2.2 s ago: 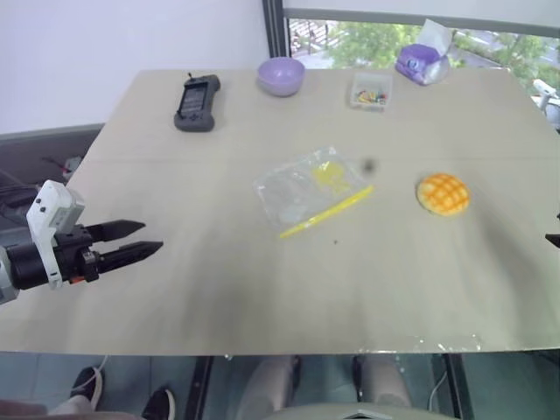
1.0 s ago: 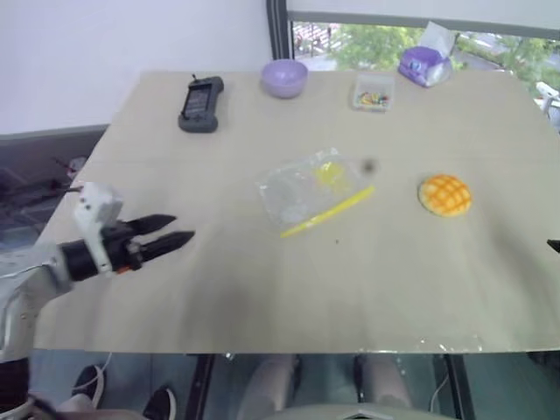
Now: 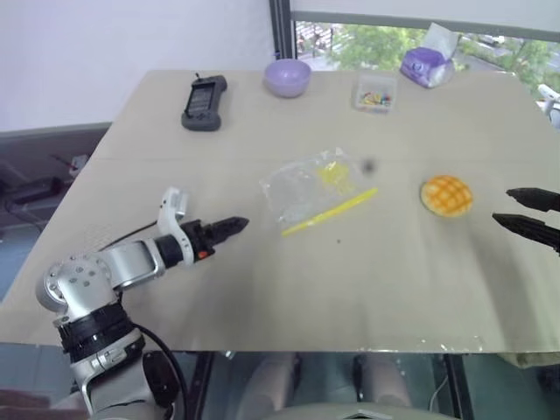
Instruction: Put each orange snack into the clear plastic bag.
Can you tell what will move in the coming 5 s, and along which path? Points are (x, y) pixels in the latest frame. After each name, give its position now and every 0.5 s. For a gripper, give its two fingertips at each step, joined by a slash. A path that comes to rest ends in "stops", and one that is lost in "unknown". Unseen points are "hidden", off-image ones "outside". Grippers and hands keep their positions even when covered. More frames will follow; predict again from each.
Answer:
clear plastic bag with yellow zip: (317, 192) (347, 186) (374, 183) (353, 179) (318, 174) (319, 180) (321, 185) (319, 177) (311, 169) (305, 170) (302, 172)
round orange bun: (446, 195) (460, 203) (466, 206) (456, 201) (448, 197) (445, 196) (443, 194) (439, 192) (431, 188) stops
left gripper: (244, 219)/(249, 221) (307, 189)/(312, 191) (331, 180)/(334, 186) (316, 169)/(319, 173) (300, 153)/(303, 155) (292, 171)/(295, 173) (284, 188)/(288, 191) (289, 202)/(296, 217) (309, 180)/(314, 197) (291, 183)/(297, 199) (284, 184)/(291, 199)
right gripper: (506, 192)/(492, 215) (500, 181)/(485, 205) (495, 176)/(478, 199) (448, 195)/(433, 219) (402, 199)/(388, 222) (386, 190)/(380, 207) (370, 182)/(372, 193) (360, 173)/(360, 181) (341, 174)/(340, 179) (336, 178)/(334, 183) (332, 179)/(330, 185)

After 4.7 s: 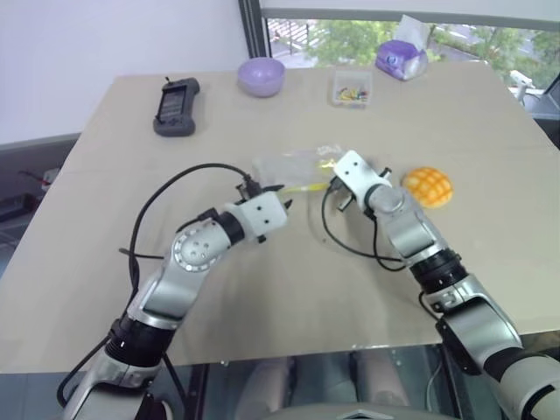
clear plastic bag with yellow zip: (303, 171) (301, 172) (301, 170) (308, 171) (311, 171) (316, 174) (322, 179) (323, 184) (322, 184) (325, 182) (324, 178)
left gripper: (285, 186)/(292, 200) (283, 183)/(291, 198) (283, 187)/(287, 193) (286, 189)/(288, 193) (289, 187)/(292, 191) (293, 190)/(296, 194) (298, 194)/(300, 198) (303, 194)/(305, 199) (306, 192)/(308, 198) (304, 187)/(306, 193) (302, 181)/(304, 187)
right gripper: (333, 179)/(332, 185) (331, 179)/(329, 185) (333, 178)/(331, 182) (364, 166)/(355, 177) (334, 175)/(327, 181) (324, 179)/(317, 184) (322, 179)/(316, 185) (320, 179)/(314, 196) (326, 171)/(321, 206) (335, 161)/(330, 202) (333, 155)/(327, 195)

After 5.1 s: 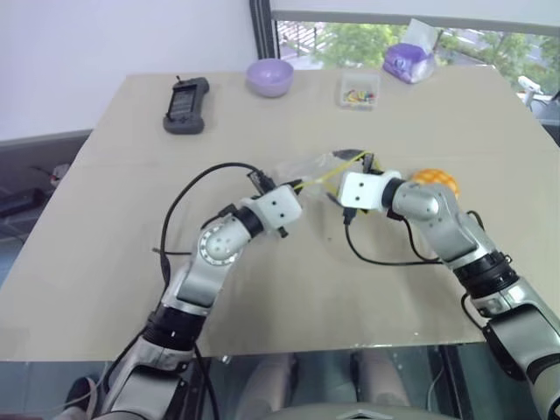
round orange bun: (432, 189) (432, 189) (432, 189) (433, 189) (435, 189) (435, 188) (431, 189) (428, 190) (414, 182) (361, 194) (363, 192)
left gripper: (302, 180)/(304, 186) (300, 181)/(302, 186) (296, 183)/(298, 189) (292, 184)/(295, 189) (287, 184)/(290, 188) (287, 184)/(290, 188) (287, 184)/(290, 188) (287, 184)/(290, 188) (287, 183)/(290, 188) (291, 182)/(293, 187) (302, 185)/(304, 191)
right gripper: (333, 153)/(326, 193) (330, 154)/(324, 193) (336, 162)/(332, 183) (370, 168)/(361, 185) (426, 177)/(408, 192) (422, 184)/(424, 194) (414, 190)/(417, 195) (419, 193)/(422, 198) (410, 183)/(414, 187) (362, 199)/(367, 191) (363, 195)/(367, 192)

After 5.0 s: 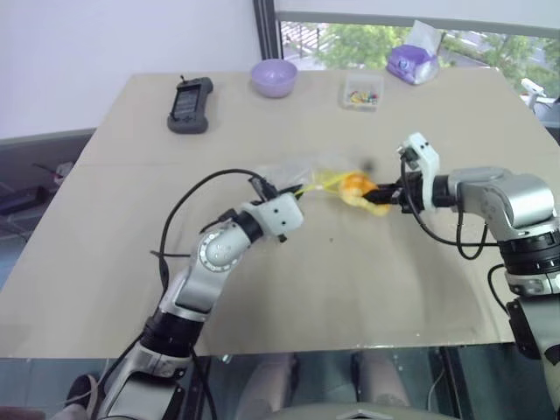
clear plastic bag with yellow zip: (313, 177) (323, 181) (328, 181) (331, 175) (341, 184) (347, 188) (350, 187) (354, 184) (357, 179) (356, 177) (355, 175)
round orange bun: (363, 192) (359, 192) (349, 178) (351, 166) (352, 192) (352, 192) (352, 192) (353, 191) (355, 182) (356, 180) (358, 177)
left gripper: (302, 185)/(304, 191) (314, 187)/(315, 195) (325, 190)/(325, 198) (329, 189)/(329, 197) (322, 187)/(323, 194) (320, 187)/(320, 194) (320, 187)/(320, 193) (319, 187)/(320, 193) (314, 172)/(315, 178) (314, 169)/(316, 175) (315, 167)/(317, 172)
right gripper: (363, 195)/(367, 192) (356, 194)/(360, 191) (347, 178)/(351, 183) (341, 175)/(348, 183) (355, 190)/(368, 179) (412, 219)/(422, 198) (415, 211)/(424, 193) (405, 197)/(409, 188) (398, 176)/(400, 168) (371, 177)/(374, 164) (345, 178)/(347, 159)

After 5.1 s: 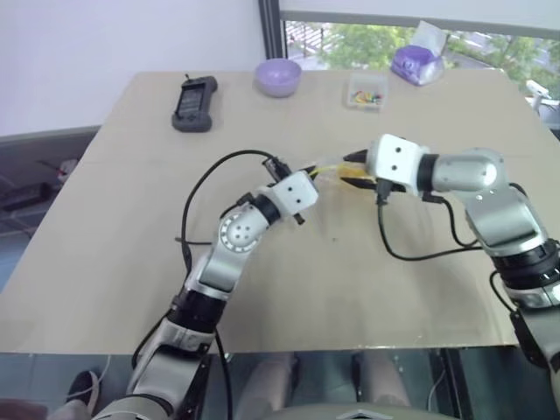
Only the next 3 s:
clear plastic bag with yellow zip: (354, 174) (354, 174) (354, 174) (353, 174) (347, 173) (342, 165) (347, 120)
round orange bun: (358, 177) (359, 178) (358, 178) (358, 178) (358, 175) (353, 167) (352, 127)
left gripper: (315, 166)/(318, 171) (317, 165)/(319, 170) (317, 164)/(319, 170) (316, 164)/(318, 170) (305, 155)/(307, 163) (293, 139)/(295, 147) (291, 81)/(295, 87)
right gripper: (339, 178)/(342, 158) (328, 176)/(330, 157) (330, 171)/(331, 162) (330, 168)/(330, 160) (355, 166)/(355, 159) (392, 156)/(393, 149) (409, 93)/(412, 86)

